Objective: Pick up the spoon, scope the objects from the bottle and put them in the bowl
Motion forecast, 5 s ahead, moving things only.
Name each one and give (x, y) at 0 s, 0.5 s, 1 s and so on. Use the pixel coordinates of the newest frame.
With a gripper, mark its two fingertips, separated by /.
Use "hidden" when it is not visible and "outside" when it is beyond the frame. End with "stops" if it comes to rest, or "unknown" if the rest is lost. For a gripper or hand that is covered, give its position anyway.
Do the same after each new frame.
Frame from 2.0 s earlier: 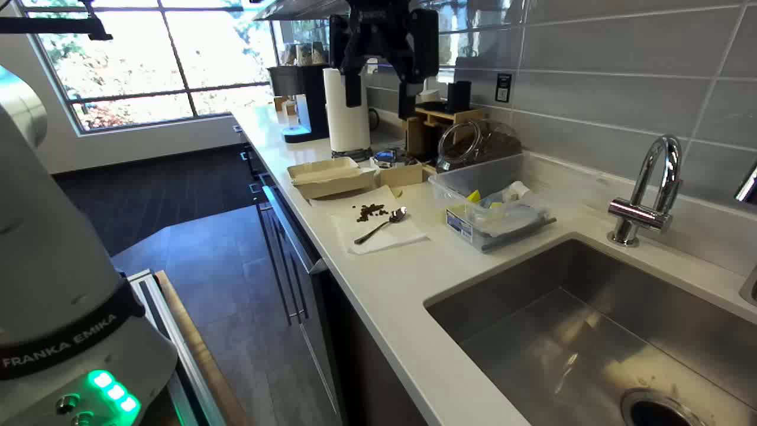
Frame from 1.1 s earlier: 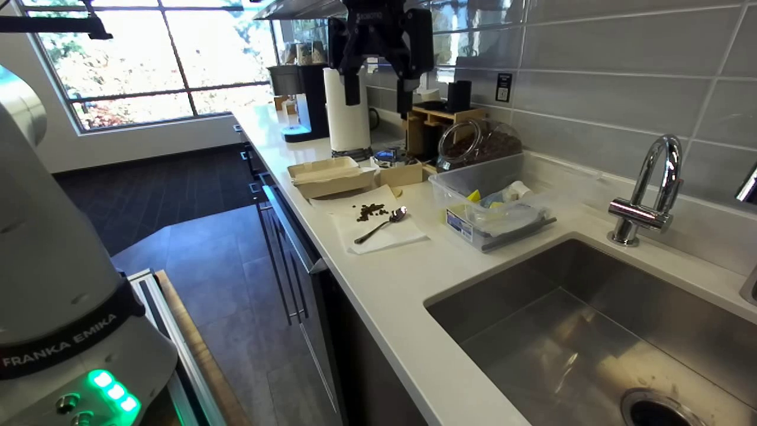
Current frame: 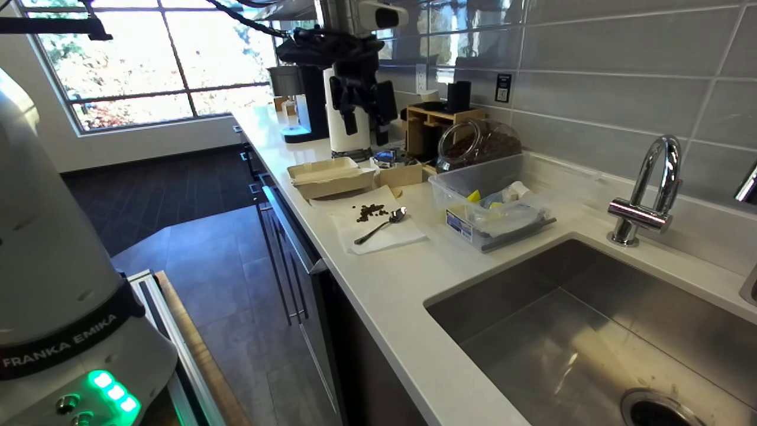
gripper: (383, 144)/(354, 135) (387, 139)/(356, 132) (383, 156)/(351, 152) (381, 187)/(351, 180) (377, 214)/(348, 204) (378, 217)/(350, 207) (384, 226)/(356, 215) (387, 231)/(365, 223) (384, 228)/(369, 223) (380, 228)/(372, 225) (377, 231)/(368, 227)

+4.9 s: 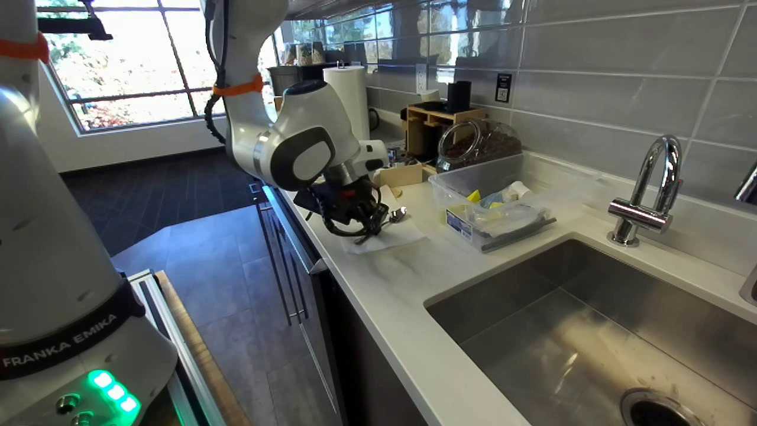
metal spoon: (382, 225) (381, 219) (379, 213) (376, 204) (380, 182) (389, 167) (412, 153) (429, 147) (436, 145) (442, 143) (447, 143)
gripper: (377, 230)/(369, 227) (375, 230)/(372, 228) (376, 225)/(373, 224) (368, 203)/(365, 202) (382, 193)/(378, 192) (386, 173)/(383, 172) (416, 155)/(412, 154) (431, 148)/(427, 148) (441, 150)/(437, 150) (443, 145)/(439, 144) (448, 149)/(445, 148)

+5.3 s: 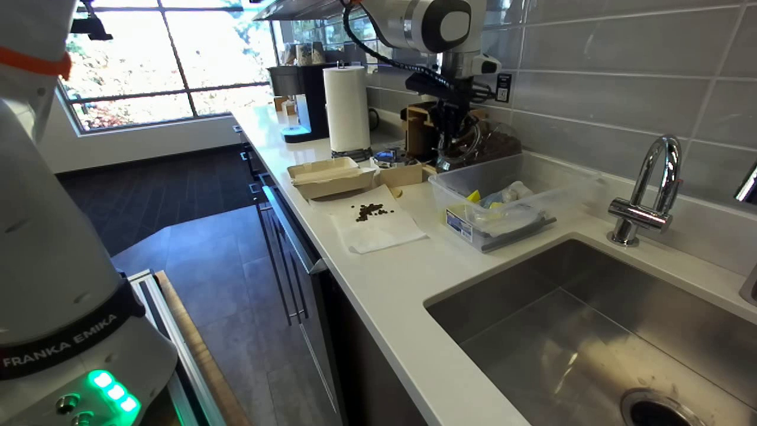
metal spoon: (451, 144) (456, 144) (461, 146) (464, 146) (463, 144) (461, 142) (459, 140) (448, 142) (433, 142) (397, 136) (362, 141)
gripper: (451, 150)/(448, 149) (454, 151)/(452, 150) (457, 154)/(454, 152) (461, 156)/(459, 154) (461, 155)/(459, 153) (462, 148)/(459, 147) (460, 147)/(457, 146) (448, 149)/(445, 149) (430, 143)/(427, 142) (397, 139)/(394, 139) (363, 144)/(360, 143)

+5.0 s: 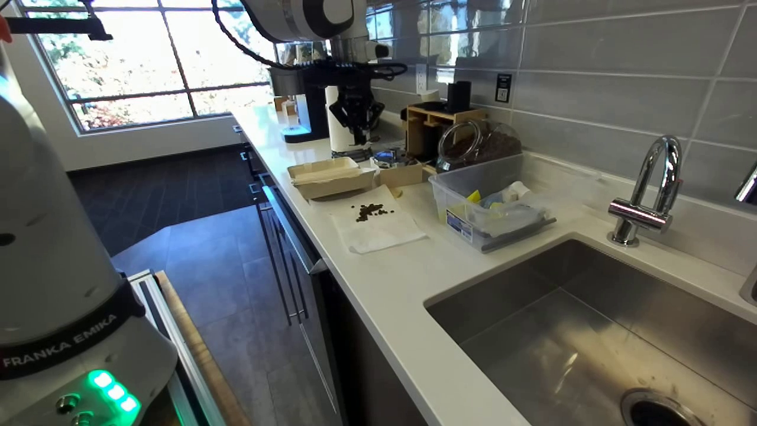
metal spoon: (362, 141) (350, 144) (347, 149) (346, 155) (345, 160) (350, 161) stops
gripper: (363, 144)/(360, 143) (350, 146)/(346, 146) (350, 147)/(346, 147) (348, 154)/(344, 154) (345, 164)/(342, 164) (349, 166)/(345, 168) (358, 163)/(354, 165) (359, 155)/(356, 157) (355, 158)/(352, 161) (358, 154)/(355, 157) (357, 146)/(355, 149)

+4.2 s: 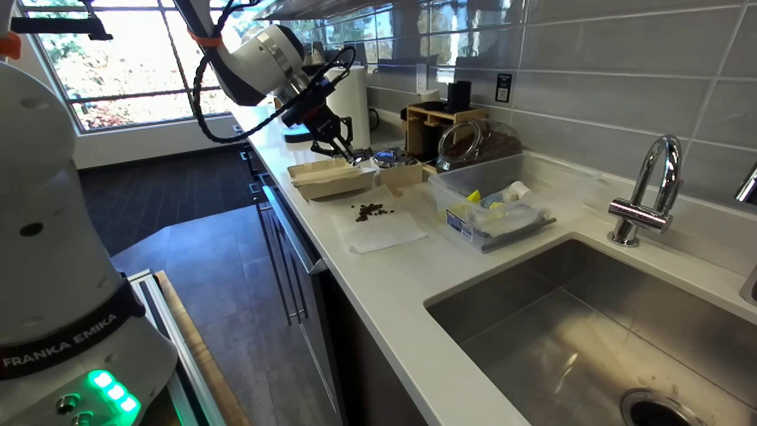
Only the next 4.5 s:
metal spoon: (354, 160) (355, 160) (355, 160) (355, 161) (348, 170) (346, 178) (364, 193) (379, 208) (384, 217) (384, 222)
gripper: (355, 158)/(352, 161) (358, 149)/(355, 152) (358, 147)/(356, 150) (356, 161)/(353, 164) (348, 181)/(345, 182) (349, 179)/(346, 180) (366, 194)/(363, 195) (376, 214)/(373, 213) (381, 223)/(378, 223) (382, 221)/(369, 219)

